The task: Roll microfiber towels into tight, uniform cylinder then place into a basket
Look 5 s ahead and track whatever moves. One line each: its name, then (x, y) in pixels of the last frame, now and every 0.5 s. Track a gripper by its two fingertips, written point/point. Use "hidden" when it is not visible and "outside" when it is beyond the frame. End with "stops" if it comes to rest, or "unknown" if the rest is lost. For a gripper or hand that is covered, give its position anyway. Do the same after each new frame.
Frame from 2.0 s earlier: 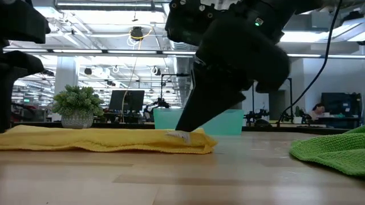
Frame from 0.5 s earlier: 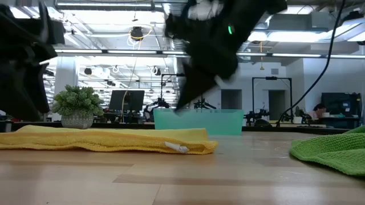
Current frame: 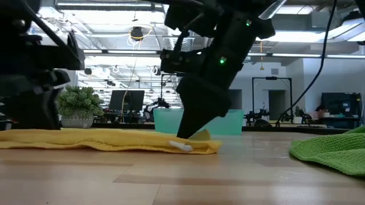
yellow microfiber towel: (105, 140) (125, 141) (128, 143) (135, 143) (142, 143) (149, 143) (150, 143) (150, 143) (148, 143) (102, 141) (85, 141)
robot's left gripper: (59, 135)/(55, 139) (87, 130)/(86, 133) (99, 124)/(99, 125) (115, 128)/(115, 129) (133, 135)/(133, 136) (153, 123)/(153, 125) (154, 103)/(153, 104) (119, 98)/(117, 98) (120, 134)/(117, 136) (73, 148)/(68, 151) (43, 116)/(38, 118)
robot's right gripper: (179, 142)/(181, 138) (182, 146)/(183, 144) (191, 136)/(191, 133) (229, 117)/(226, 112) (223, 115)/(221, 111) (241, 118)/(238, 113) (261, 106)/(258, 100) (236, 97)/(234, 92) (220, 97)/(218, 92) (203, 98)/(202, 95) (170, 76)/(171, 76)

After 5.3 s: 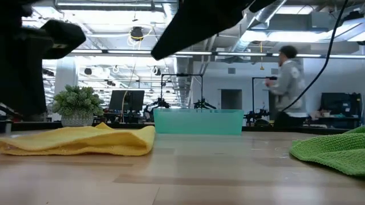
yellow microfiber towel: (80, 141) (80, 141) (80, 141) (80, 141) (80, 141) (82, 140) (86, 139) (87, 134) (72, 106) (72, 88) (91, 109)
robot's left gripper: (42, 110)/(35, 112) (9, 42)/outside (6, 75)/outside (21, 110)/outside (29, 144)/outside (37, 142)/(7, 154) (40, 146)/(39, 146) (35, 142)/(35, 142) outside (10, 29)/(10, 29) (80, 79)/(80, 79)
robot's right gripper: (155, 56)/(155, 57) (151, 58)/(151, 60) (149, 54)/(147, 57) (137, 117)/(134, 107) (139, 144)/(137, 132) (145, 151)/(142, 138) (147, 151)/(145, 142) (140, 136)/(140, 135) (122, 78)/(122, 78) outside (155, 78)/(155, 78)

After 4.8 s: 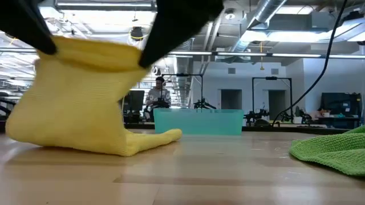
yellow microfiber towel: (80, 101) (107, 121) (112, 124) (116, 127) (117, 128) (118, 129) (119, 130) (119, 132) stops
robot's left gripper: (59, 52)/(59, 52) (96, 92)/(96, 92) (106, 100)/(106, 100) (102, 105)/(102, 106) (88, 106)/(84, 113) (103, 111)/(101, 116) (112, 126)/(111, 129) (112, 127)/(111, 128) (111, 124)/(111, 125) (107, 115)/(107, 116) (116, 133)/(116, 135)
robot's right gripper: (145, 65)/(145, 65) (168, 94)/(168, 94) (178, 115)/(178, 115) (173, 115)/(174, 114) (173, 115)/(173, 114) (172, 115)/(173, 114) (172, 116)/(173, 115) (170, 117)/(176, 113) (161, 114)/(166, 110) (155, 123)/(159, 119) (159, 127)/(163, 124)

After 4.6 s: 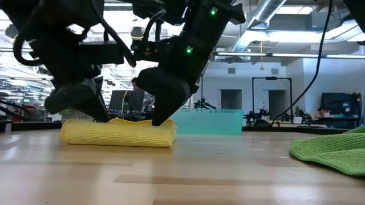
yellow microfiber towel: (119, 133) (119, 133) (120, 134) (122, 134) (124, 135) (127, 135) (128, 135) (128, 135) (128, 135) (122, 136) (120, 136)
robot's left gripper: (109, 117)/(109, 119) (116, 135)/(116, 137) (120, 127)/(120, 128) (123, 115)/(123, 117) (115, 121)/(115, 122) (97, 62)/(95, 62) outside (68, 31)/(63, 30) (106, 103)/(104, 104) (93, 131)/(90, 132) (88, 135)/(85, 135)
robot's right gripper: (155, 123)/(159, 119) (158, 127)/(163, 124) (142, 113)/(148, 110) (149, 138)/(153, 132) (158, 129)/(161, 124) (198, 105)/(194, 99) (228, 50)/(226, 45) (248, 81)/(245, 73) (246, 94)/(244, 86) (244, 94)/(242, 86) (234, 95)/(234, 88)

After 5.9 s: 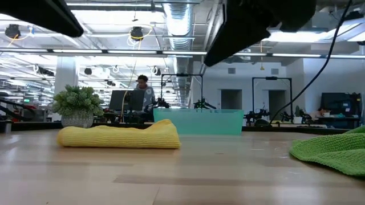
yellow microfiber towel: (119, 136) (119, 136) (119, 136) (119, 136) (119, 136) (120, 136) (121, 136) (124, 136) (124, 136) (119, 134) (103, 130)
robot's left gripper: (83, 33)/(81, 33) (91, 58)/(87, 58) (85, 64)/(77, 63) (82, 88)/(68, 88) (82, 108)/(63, 113) (89, 125)/(69, 135) (95, 122)/(79, 134) (97, 126)/(85, 139) (99, 134)/(89, 145) (87, 148)/(87, 148) (55, 134)/(53, 133)
robot's right gripper: (206, 64)/(206, 61) (192, 66)/(192, 68) (190, 66)/(191, 68) (182, 76)/(182, 76) (164, 140)/(164, 123) (166, 144)/(169, 129) (170, 144)/(171, 131) (170, 144)/(172, 132) (170, 144)/(171, 132) (170, 145)/(171, 138) (153, 136)/(153, 135)

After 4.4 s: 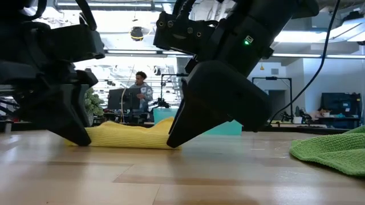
yellow microfiber towel: (123, 135) (106, 131) (100, 130) (104, 130) (98, 128) (98, 128) (98, 128) (98, 130) (97, 131) (98, 132) (99, 134)
robot's left gripper: (89, 146)/(87, 148) (64, 141)/(63, 141) (40, 135)/(40, 134) (63, 139)/(64, 138) (56, 141)/(57, 141) (56, 141)/(57, 141) (57, 141)/(58, 141) (60, 141)/(61, 140) stops
robot's right gripper: (170, 144)/(171, 136) (159, 141)/(159, 140) (135, 119)/(136, 120) (150, 130)/(152, 131) (114, 103)/(117, 106) (100, 91)/(103, 92) (109, 105)/(110, 105) (107, 102)/(108, 102) (113, 137)/(113, 136) (111, 123)/(112, 123) (131, 132)/(132, 132)

